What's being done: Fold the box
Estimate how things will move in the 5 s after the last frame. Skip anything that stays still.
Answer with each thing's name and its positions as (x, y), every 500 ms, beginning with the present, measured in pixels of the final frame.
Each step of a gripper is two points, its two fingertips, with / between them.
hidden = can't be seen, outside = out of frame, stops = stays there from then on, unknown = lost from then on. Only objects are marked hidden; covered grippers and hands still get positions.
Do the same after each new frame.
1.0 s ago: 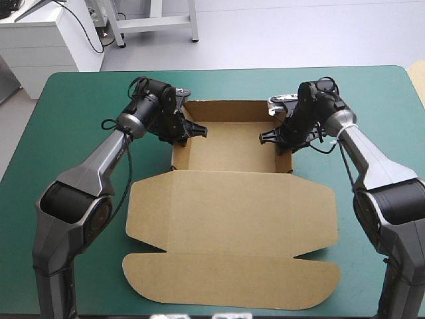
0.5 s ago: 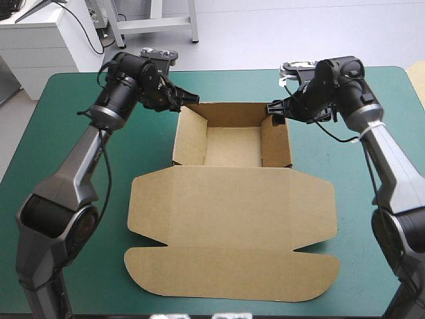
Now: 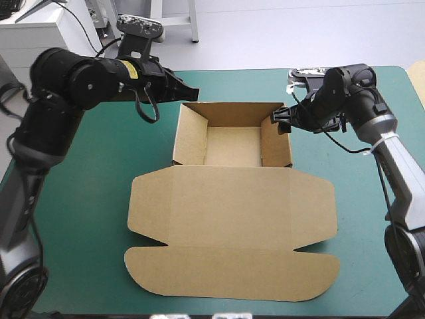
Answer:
brown cardboard box: (232, 206) (232, 206) (232, 206) (234, 207) (253, 207) (301, 194) (350, 180) (378, 172) stops
left gripper: (169, 73)/(197, 95) (138, 151)/(153, 181) (110, 222)/(115, 259) (105, 254)/(107, 296) (103, 262)/(106, 305) (104, 260)/(107, 303) (105, 257)/(107, 302) (107, 257)/(108, 302) (108, 256)/(109, 301) (108, 253)/(109, 301) (113, 254)/(114, 304)
right gripper: (282, 133)/(305, 130) (276, 141)/(300, 137) (272, 148)/(296, 144) (273, 151)/(293, 149) (290, 152)/(296, 151) (341, 139)/(345, 138) (392, 126)/(395, 126) (422, 118)/(424, 119) (418, 101)/(424, 105) (367, 161)/(378, 143) (336, 227)/(353, 188)

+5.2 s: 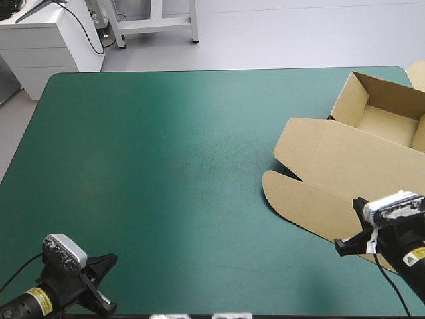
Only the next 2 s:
left gripper: (116, 256)/(116, 304) (107, 255)/(105, 314) stops
right gripper: (336, 245)/(355, 200) (335, 275)/(355, 225) (336, 290)/(357, 235) stops

